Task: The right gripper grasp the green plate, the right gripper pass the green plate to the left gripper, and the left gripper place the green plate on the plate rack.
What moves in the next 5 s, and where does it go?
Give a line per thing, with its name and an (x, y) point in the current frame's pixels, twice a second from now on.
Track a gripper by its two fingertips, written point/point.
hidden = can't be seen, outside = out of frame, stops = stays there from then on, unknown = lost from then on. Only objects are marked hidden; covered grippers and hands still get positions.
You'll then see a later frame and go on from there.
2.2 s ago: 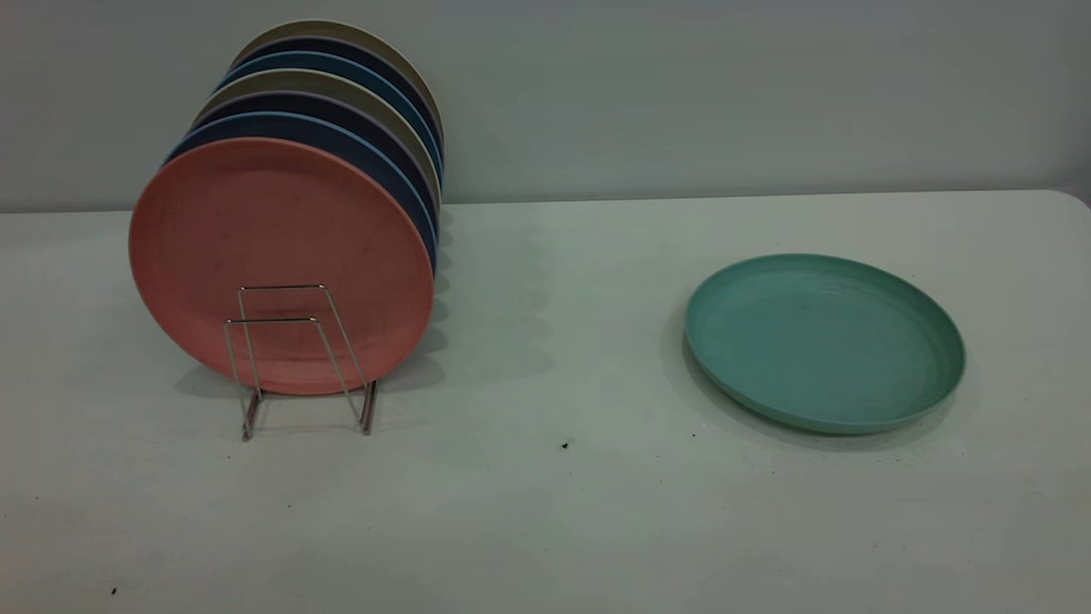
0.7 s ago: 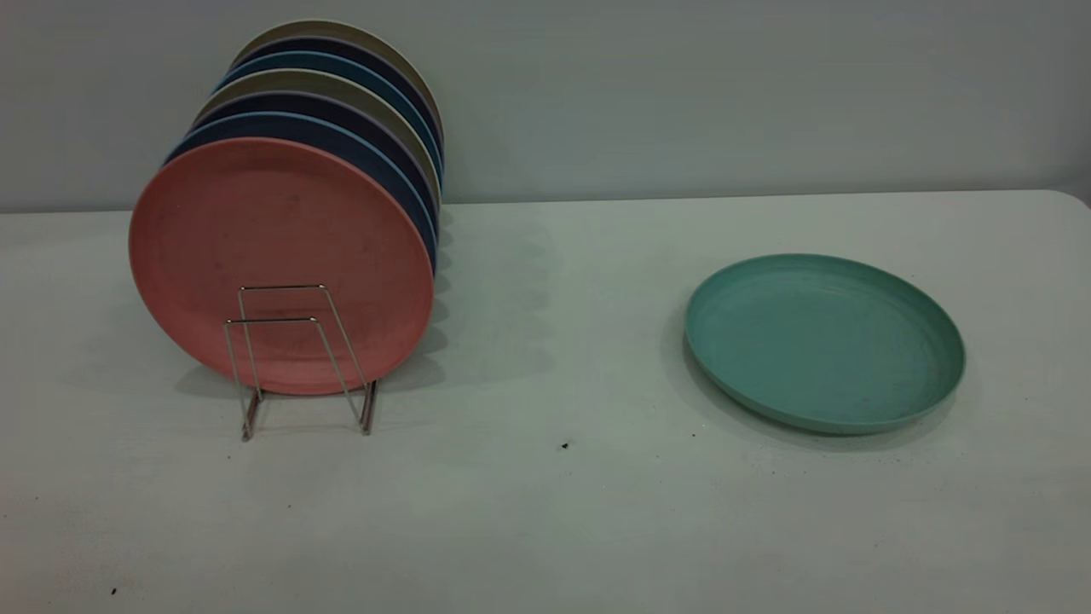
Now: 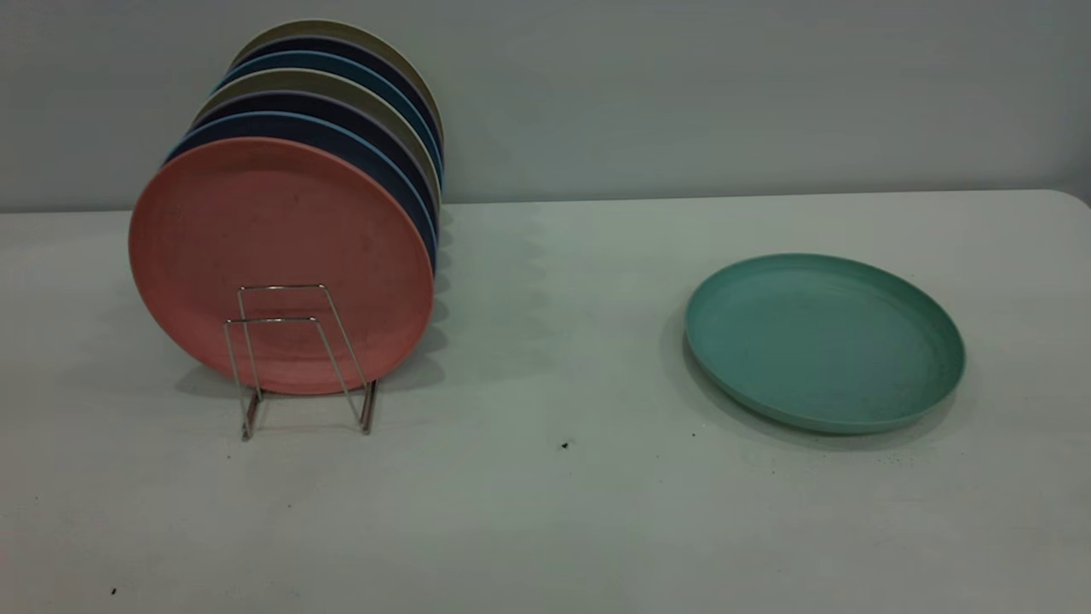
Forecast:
green plate: (825, 343) (825, 343) (825, 343) (825, 343) (825, 343) (775, 344) (702, 331) (621, 305) (602, 301) (540, 274) (359, 178)
robot's left gripper: outside outside/(37, 26) (285, 169)/(347, 154) (432, 233)/(497, 224) (432, 229)/(497, 219) (432, 229)/(498, 220) (456, 275)/(521, 252) (484, 276)/(538, 250) (515, 263)/(527, 257) (495, 240)/(506, 236) (255, 26)/(262, 34)
robot's right gripper: outside (961, 209)/(1035, 227) (889, 300)/(954, 325) (949, 319)/(1001, 356) (917, 351)/(960, 385) (884, 372)/(891, 377) (820, 328)/(821, 329) (733, 304)/(734, 305) (714, 281)/(720, 289) (804, 27)/(824, 75) outside

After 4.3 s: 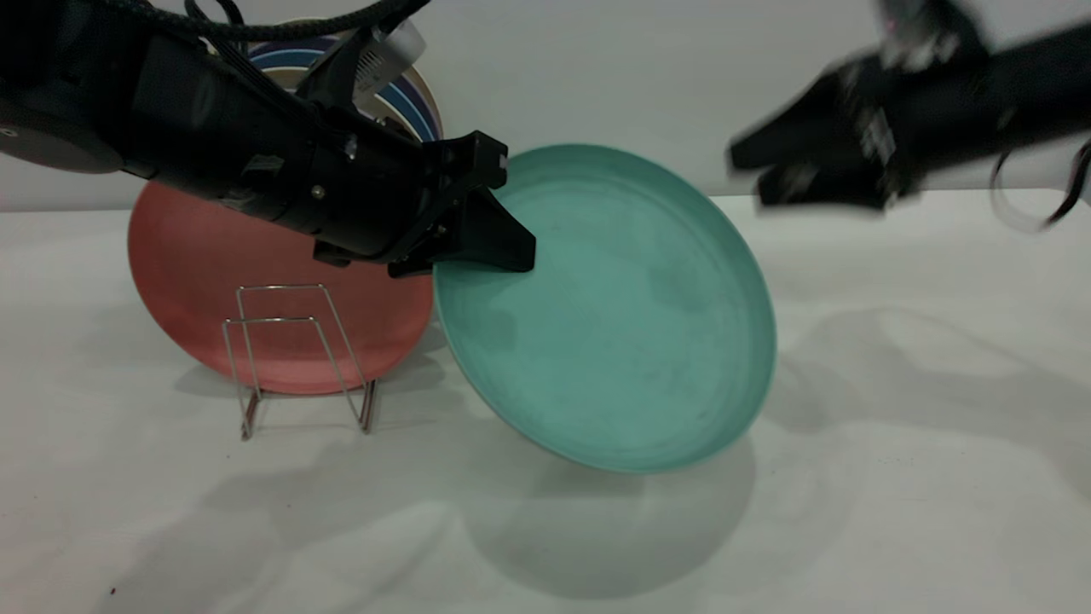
green plate: (605, 309) (424, 213) (243, 117) (148, 142) (166, 145) (169, 140) (186, 159) (206, 195) (230, 247) (246, 268) (261, 289)
robot's left gripper: (517, 262)/(528, 257) (347, 90)/(356, 92) outside (132, 12)/(128, 28) (172, 31)/(168, 46) (175, 27)/(171, 42) (198, 50)/(195, 65) (220, 92)/(217, 106) (221, 85)/(214, 114) (218, 76)/(206, 124) outside
robot's right gripper: (737, 157)/(760, 193) outside outside outside outside outside outside outside outside outside outside

